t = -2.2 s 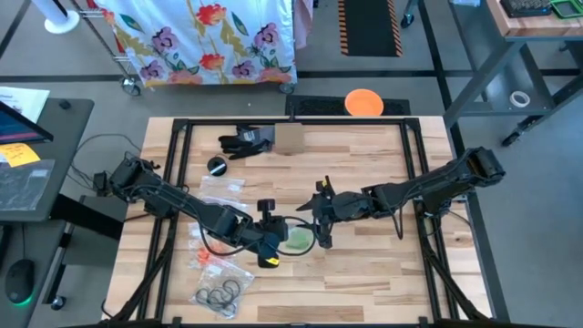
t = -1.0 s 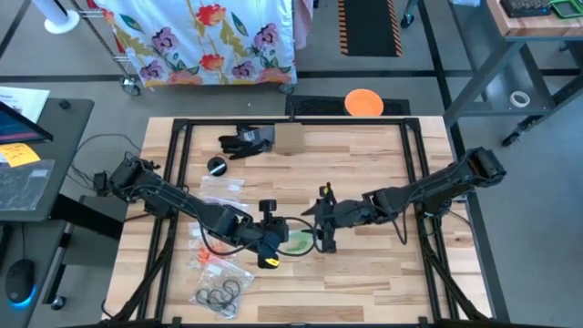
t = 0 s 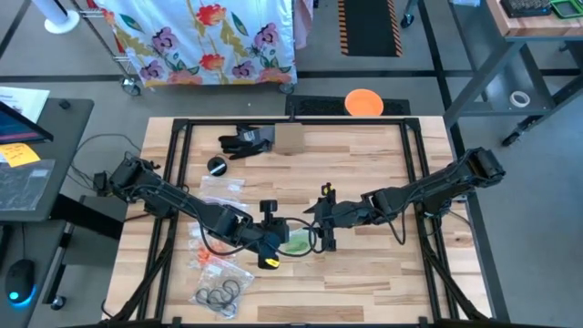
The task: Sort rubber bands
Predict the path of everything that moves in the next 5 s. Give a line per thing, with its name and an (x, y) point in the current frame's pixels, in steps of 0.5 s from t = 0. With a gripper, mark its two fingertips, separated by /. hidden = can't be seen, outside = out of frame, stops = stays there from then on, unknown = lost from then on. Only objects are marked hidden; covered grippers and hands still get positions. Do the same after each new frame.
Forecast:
robot's left gripper: (288, 232)/(288, 232) (291, 228)/(291, 229) (293, 229)/(293, 230) (293, 228)/(293, 229) (293, 231)/(293, 232) (292, 232)/(292, 232) (288, 227)/(288, 228) (286, 220)/(286, 221) stops
robot's right gripper: (303, 227)/(304, 213) (300, 232)/(300, 218) (298, 234)/(297, 220) (296, 233)/(296, 218) (297, 231)/(297, 217) (297, 227)/(298, 213) (303, 233)/(302, 219) (317, 247)/(314, 231) (303, 256)/(301, 243) (302, 254)/(300, 241) (304, 251)/(304, 250)

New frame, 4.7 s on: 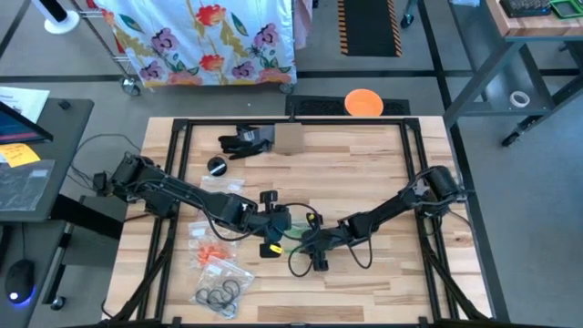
green rubber band: (293, 250) (300, 248) (302, 225) (299, 225) (297, 225) (296, 227) stops
robot's right gripper: (302, 253)/(301, 243) (306, 250)/(306, 250) (307, 225)/(307, 225) (303, 216)/(303, 216) (302, 225)/(302, 225) (302, 224)/(302, 224) (303, 227)/(303, 227) (298, 230)/(298, 230) (305, 228)/(305, 228) (303, 226)/(303, 225) (303, 228)/(304, 219)

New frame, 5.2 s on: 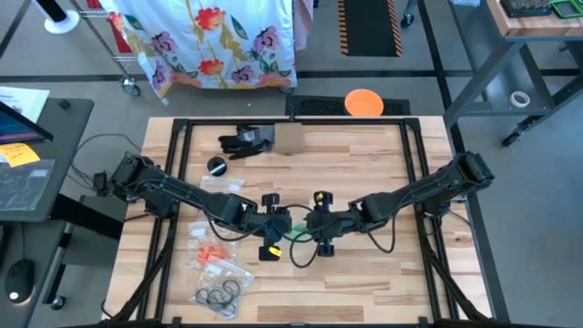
robot's right gripper: (304, 231)/(304, 220) (322, 217)/(322, 207) (328, 228)/(328, 219) (317, 233)/(316, 223) (297, 232)/(297, 223) (295, 239)/(294, 230) (296, 231)/(296, 230) (298, 233)/(298, 233) (299, 233)/(299, 233) (298, 233)/(298, 233) (296, 227)/(295, 226)

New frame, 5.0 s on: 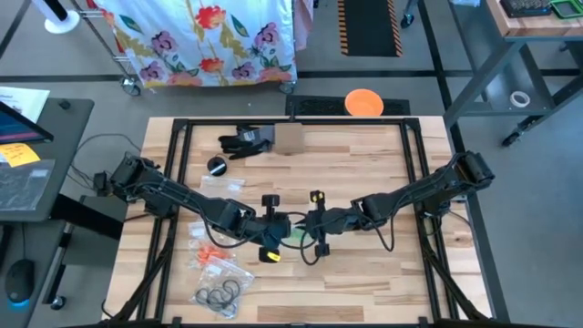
clear bag of green rubber bands: (297, 238) (299, 238) (305, 239) (307, 241) (309, 242) (309, 242) (308, 241) (307, 241) (308, 242) (314, 241) (322, 238)
green rubber band: (297, 236) (299, 236) (305, 239) (307, 241) (308, 242) (308, 242) (307, 241) (307, 241) (308, 242) (315, 241) (323, 239)
robot's left gripper: (288, 227)/(288, 227) (289, 231)/(289, 231) (294, 231)/(294, 231) (299, 233)/(299, 233) (299, 233)/(299, 233) (300, 233)/(300, 233) (298, 232)/(298, 232) (293, 233)/(293, 233) (296, 228)/(296, 228) (282, 221)/(283, 228) (292, 222)/(291, 236)
robot's right gripper: (296, 227)/(295, 226) (297, 236)/(296, 221) (301, 241)/(299, 227) (298, 239)/(297, 226) (300, 236)/(299, 229) (300, 234)/(300, 231) (301, 234)/(301, 233) (302, 233)/(302, 232) (303, 232)/(303, 231) (316, 229)/(316, 228) (322, 230)/(322, 229)

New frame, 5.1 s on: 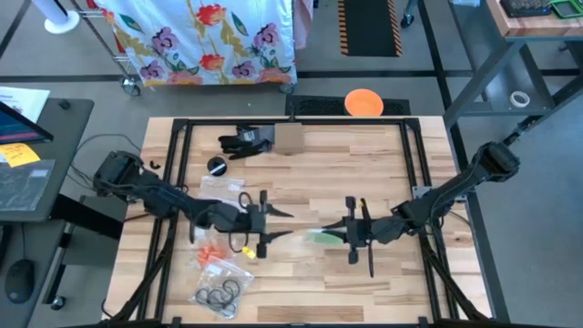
robot's left gripper: (293, 219)/(293, 233) (315, 227)/(314, 241) (316, 226)/(316, 236) (316, 228)/(316, 228) (311, 230)/(311, 230) (304, 232)/(304, 233) (304, 227)/(304, 234) (314, 223)/(315, 240) (316, 221)/(316, 234) (315, 224)/(315, 224) (315, 223)/(315, 223)

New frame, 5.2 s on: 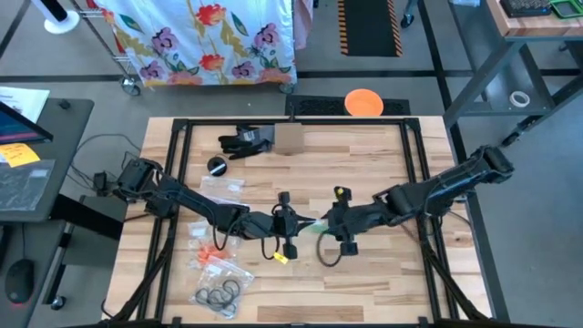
robot's left gripper: (315, 220)/(315, 220) (314, 221)/(314, 221) (314, 223)/(314, 223) (315, 223)/(315, 223) (315, 223)/(315, 223) (315, 224)/(315, 224) (310, 230)/(310, 230) (310, 224)/(310, 227) (317, 221)/(318, 236) (320, 214)/(321, 230) (321, 219)/(321, 220)

